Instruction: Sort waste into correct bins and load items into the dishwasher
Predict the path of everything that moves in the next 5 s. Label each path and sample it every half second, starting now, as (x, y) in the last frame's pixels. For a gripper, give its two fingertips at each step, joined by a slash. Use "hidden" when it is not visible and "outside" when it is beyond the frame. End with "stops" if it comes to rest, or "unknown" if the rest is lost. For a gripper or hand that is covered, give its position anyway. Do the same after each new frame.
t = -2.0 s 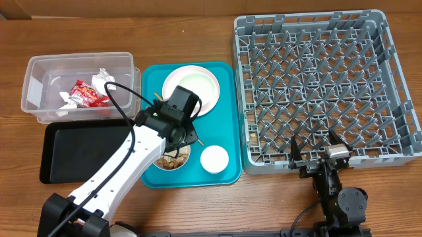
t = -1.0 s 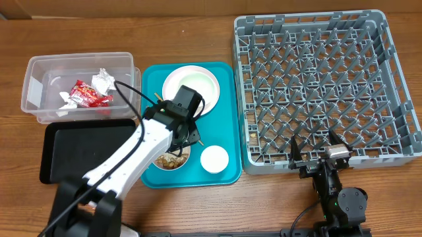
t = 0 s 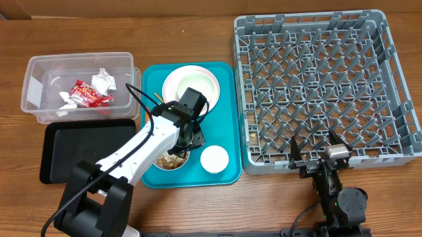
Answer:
pink bowl: (170, 151) (170, 151) (170, 151) (170, 151) (170, 151) (170, 152) (166, 151) (153, 144) (131, 133) (118, 127) (107, 122)
rice and peanut scraps: (170, 155) (170, 155) (170, 155) (170, 155) (170, 155) (170, 157) (167, 156) (154, 149) (133, 138) (120, 132) (108, 128)
robot's left gripper: (184, 146)/(193, 143) (184, 148)/(192, 146) (186, 148)/(193, 146) (186, 148)/(193, 145) (187, 149)/(192, 147) (188, 148)/(190, 148) (186, 148)/(186, 148) (178, 141)/(178, 141) (157, 126)/(157, 126) (118, 126)/(118, 126) (111, 119)/(112, 119)

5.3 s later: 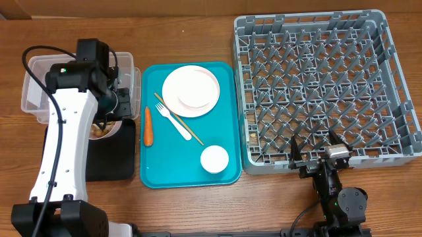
pink bowl: (102, 119) (100, 121) (97, 124) (99, 123) (107, 129) (121, 136) (105, 134) (105, 131) (107, 130) (106, 129) (101, 126)
rice and peanut scraps: (102, 125) (100, 126) (98, 128) (99, 128) (104, 135) (113, 145) (89, 160) (93, 161) (98, 161) (102, 160) (103, 159)
robot's left gripper: (120, 115)/(120, 115) (120, 111)/(120, 111) (114, 116)/(114, 116) (115, 114)/(116, 114) (118, 126)/(118, 126) (128, 133)/(128, 133) (107, 130)/(107, 130) (105, 129)/(105, 129) (107, 129)/(107, 129) (107, 129)/(107, 129) (100, 124)/(100, 124)

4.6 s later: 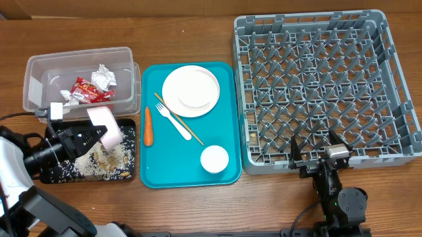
pink bowl: (105, 128) (100, 126) (100, 126) (101, 127) (100, 125) (102, 127) (104, 128) (108, 117) (107, 85) (103, 88) (103, 90)
robot's left gripper: (106, 127)/(106, 127) (100, 124)/(100, 124) (101, 125)/(101, 125) (99, 123)/(99, 123) (100, 123)/(100, 123) (97, 120)/(97, 120) (99, 124)/(99, 124) (99, 117)/(99, 117) (107, 79)/(107, 79) (119, 79)/(119, 79) (120, 84)/(120, 84)

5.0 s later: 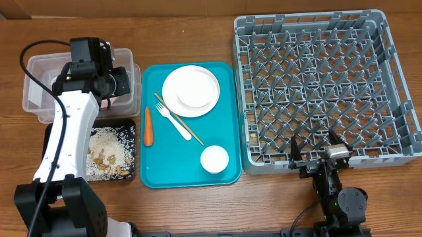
pink bowl: (103, 90) (101, 79) (126, 104) (162, 140) (164, 145) (169, 149) stops
robot's left gripper: (120, 84)/(120, 84) (116, 72)/(117, 72) (149, 99)/(149, 99) (181, 140)/(182, 140) (184, 145)/(184, 145) (177, 150)/(188, 150) (156, 113)/(172, 113) (94, 103)/(139, 97) (96, 102)/(141, 95) stops

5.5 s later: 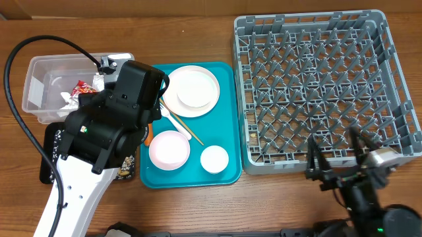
robot's right gripper: (311, 138)/(350, 127) (274, 96)/(303, 88) (217, 99)/(238, 93) (202, 83)/(226, 76) (192, 81)/(215, 72) (195, 79)/(211, 73) (197, 86)/(211, 81) (200, 85)/(215, 79) (203, 88)/(216, 84) (207, 87)/(212, 85) (207, 89)/(212, 87)

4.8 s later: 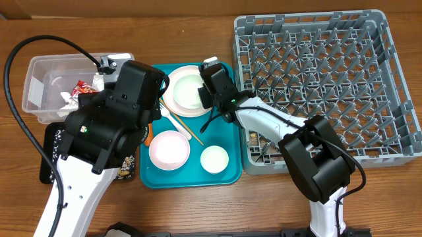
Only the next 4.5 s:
white bowl: (192, 92) (192, 95) (199, 76) (209, 52) (277, 33) (316, 30) (314, 37) (303, 47) (295, 57) (287, 67)
robot's right gripper: (208, 86)/(211, 85) (207, 91)/(211, 89) (207, 85)/(207, 85) (233, 41)/(234, 41) (307, 17)/(307, 17) (331, 16)/(331, 15) (324, 30)/(324, 30) (302, 35)/(303, 35) (269, 51)/(278, 36) (266, 45)/(281, 30)

